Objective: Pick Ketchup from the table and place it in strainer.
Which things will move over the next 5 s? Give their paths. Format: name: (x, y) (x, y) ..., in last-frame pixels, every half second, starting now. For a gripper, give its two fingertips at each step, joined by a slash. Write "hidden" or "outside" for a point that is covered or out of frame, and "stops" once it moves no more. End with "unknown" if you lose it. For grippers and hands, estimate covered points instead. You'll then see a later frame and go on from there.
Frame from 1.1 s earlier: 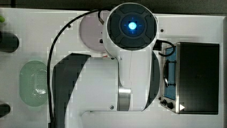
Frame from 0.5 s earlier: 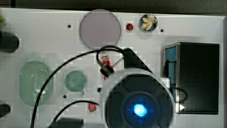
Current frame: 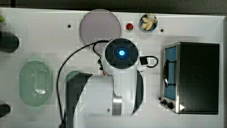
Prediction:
red ketchup bottle: (109, 75) (109, 75) (109, 75) (109, 75) (108, 75) (108, 75) hidden (50, 64) (30, 83) (29, 83) hidden
gripper: (123, 78)/(106, 67) (120, 80)/(103, 77) (118, 73)/(103, 74) (118, 77)/(104, 78) (115, 77)/(104, 78) (117, 81)/(106, 82) (107, 61)/(92, 64) (56, 71)/(41, 73) (36, 91)/(23, 93) (36, 89)/(23, 90) (42, 89)/(25, 89)

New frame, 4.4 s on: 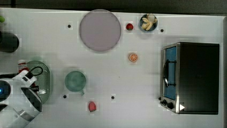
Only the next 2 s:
red ketchup bottle: (29, 83) hidden hidden hidden (40, 86)
gripper: (35, 89)/(22, 90) (43, 90)/(26, 90) (47, 84)/(28, 82) (68, 72)/(48, 62) (120, 70)/(104, 53)

